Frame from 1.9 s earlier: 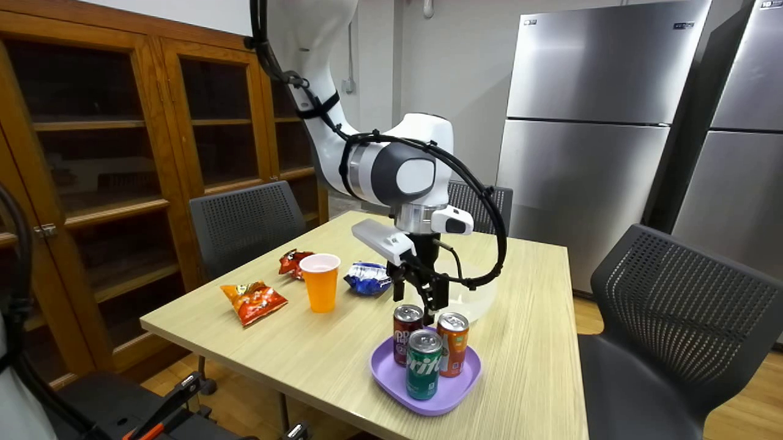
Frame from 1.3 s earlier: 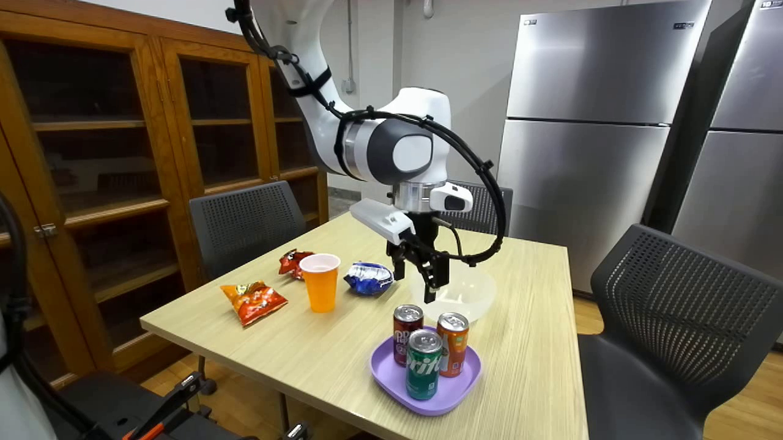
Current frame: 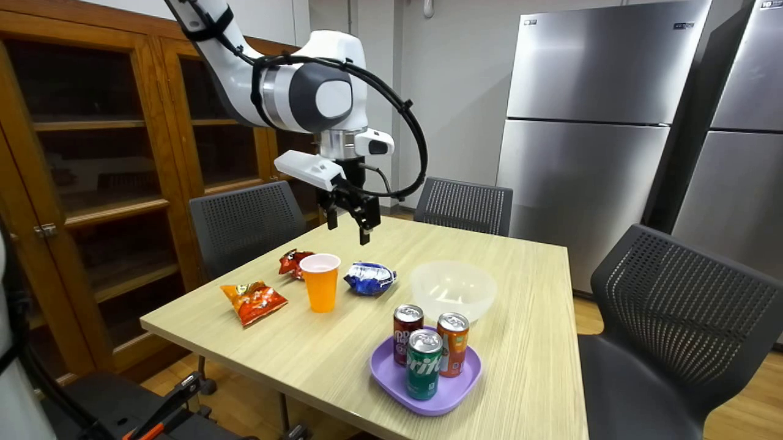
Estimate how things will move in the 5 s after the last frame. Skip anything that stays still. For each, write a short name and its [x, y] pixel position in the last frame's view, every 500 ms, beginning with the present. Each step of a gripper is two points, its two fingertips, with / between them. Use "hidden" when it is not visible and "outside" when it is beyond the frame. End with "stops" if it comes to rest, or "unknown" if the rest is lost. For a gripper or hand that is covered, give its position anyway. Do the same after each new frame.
gripper: [366, 242]/[334, 229] [318, 227]/[286, 217] [271, 226]/[239, 217] [255, 240]/[225, 230] [252, 258]/[225, 247] [258, 270]/[233, 259] [257, 280]/[235, 267] [257, 284]/[236, 269] [257, 285]/[238, 270] [257, 287]/[238, 272] [252, 289]/[241, 279]

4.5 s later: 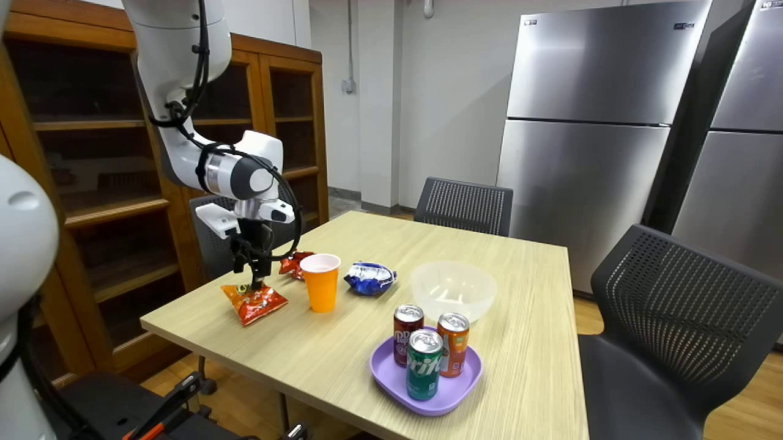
orange chip bag: [253, 302] [252, 300] [250, 298] [247, 292] [242, 269] [243, 239] [263, 216] [299, 207] [340, 207] [377, 215] [409, 225]
gripper: [257, 287]/[238, 272] [253, 289]/[241, 278] [247, 285]/[246, 284] [243, 283]/[243, 283] [238, 260]/[238, 260] [240, 227]/[240, 227] [257, 202]/[257, 202] [296, 191]/[296, 191] [339, 194]/[338, 194] [379, 201]/[379, 201] [411, 212]/[410, 212]

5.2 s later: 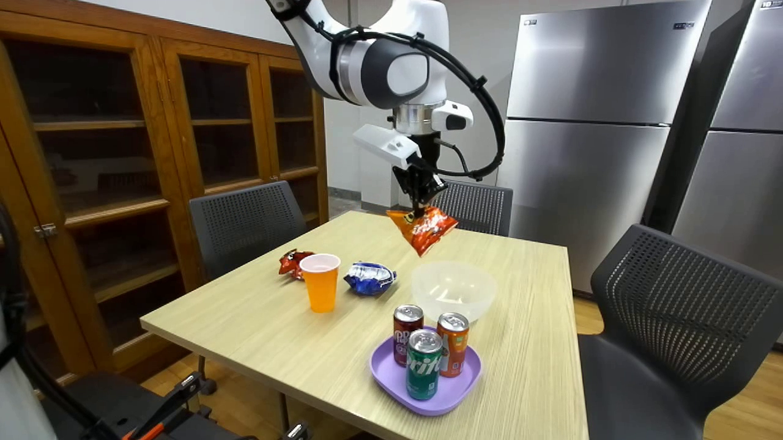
orange chip bag: [422, 229] [438, 245] [453, 261] [460, 275] [461, 284] [458, 289] [456, 294] stops
gripper: [420, 216]/[420, 216] [436, 233]/[436, 233] [453, 250]/[452, 250] [459, 264]/[458, 263] [460, 277]/[460, 277] [460, 289]/[459, 288] [468, 290]/[456, 284] [485, 270]/[456, 256] [470, 242]/[439, 227] [437, 224]/[406, 211] [419, 222]/[387, 211]

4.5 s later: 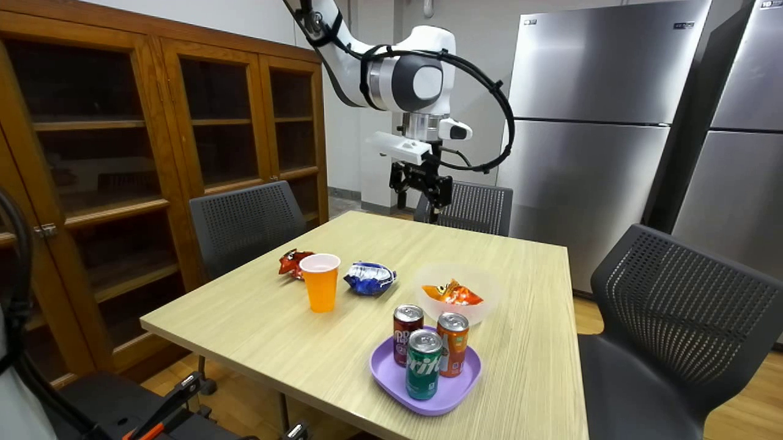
gripper: [435, 223]/[404, 211] [419, 222]/[387, 211] [418, 224]/[387, 213] [403, 228]/[377, 215] [384, 239]/[366, 223] [373, 254]/[359, 237] [368, 266]/[358, 248] [371, 272]/[363, 254] [373, 273]/[366, 255] [374, 273]/[366, 256] [372, 271]/[368, 264]

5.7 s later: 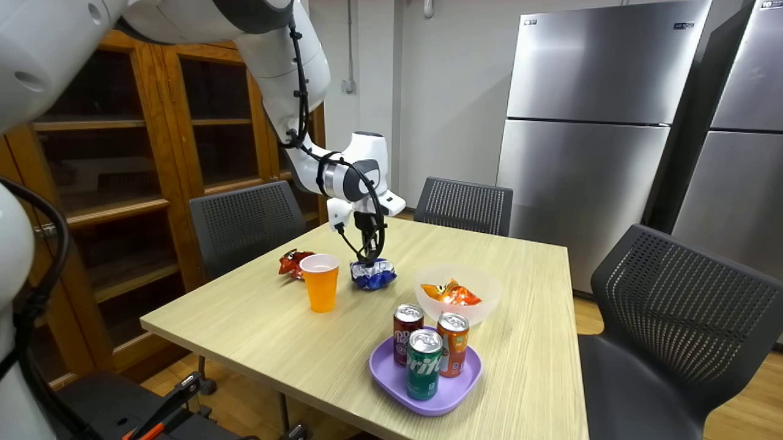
blue and white snack bag: [372, 274] [373, 254] [383, 229] [404, 229] [428, 249] [442, 267] [451, 274] [461, 280] [468, 287] stops
gripper: [370, 266]/[370, 266] [369, 246]/[369, 246] [380, 221]/[380, 221] [400, 220]/[400, 219] [424, 240]/[424, 240] [439, 257]/[439, 256] [448, 265]/[448, 265] [460, 270]/[460, 270] [467, 279]/[467, 279] [466, 285]/[467, 277] [455, 270]/[455, 250]

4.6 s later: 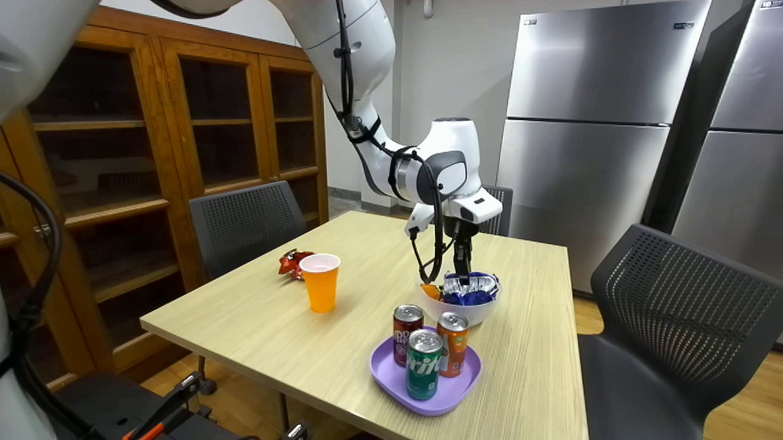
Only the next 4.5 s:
gripper: [466, 285]/[466, 274] [450, 264]/[449, 243] [416, 237]/[414, 218] [378, 217]/[373, 200] [338, 209]/[329, 194] [316, 213]/[303, 199] [305, 225]/[293, 212] [299, 241]/[289, 227] [299, 250]/[290, 236] [301, 258]/[293, 243]

